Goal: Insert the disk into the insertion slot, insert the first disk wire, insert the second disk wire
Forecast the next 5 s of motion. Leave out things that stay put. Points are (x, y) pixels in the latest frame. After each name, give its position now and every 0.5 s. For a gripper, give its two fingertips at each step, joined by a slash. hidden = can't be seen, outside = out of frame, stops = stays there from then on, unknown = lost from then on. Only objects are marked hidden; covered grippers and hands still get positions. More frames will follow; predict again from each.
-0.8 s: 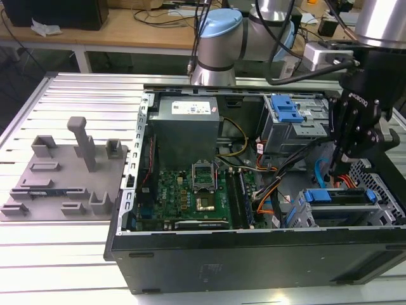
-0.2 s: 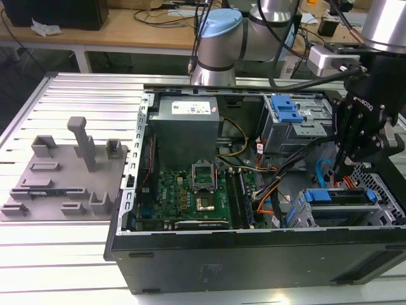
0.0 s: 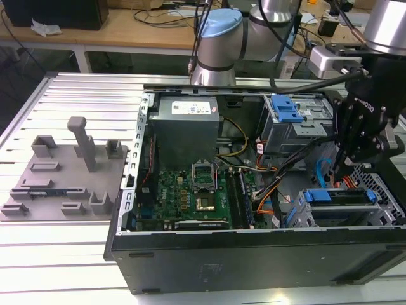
gripper: (342, 170)/(344, 173) (342, 171)/(344, 174) (344, 173)/(346, 176) (345, 173)/(347, 177) (346, 179)/(348, 182) (347, 179)/(348, 182) (347, 180)/(348, 183) (347, 181)/(349, 184) stops

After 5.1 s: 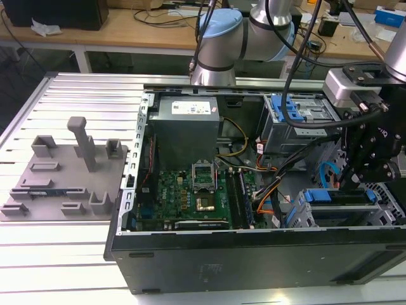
gripper: (348, 183)/(349, 186) (348, 183)/(350, 186) (348, 184)/(350, 187) (348, 185)/(350, 188) (349, 185)/(350, 188) (348, 186)/(350, 189) (347, 187)/(349, 191) (342, 188)/(345, 195) (343, 183)/(349, 194) (350, 174)/(355, 184) (358, 171)/(358, 171)

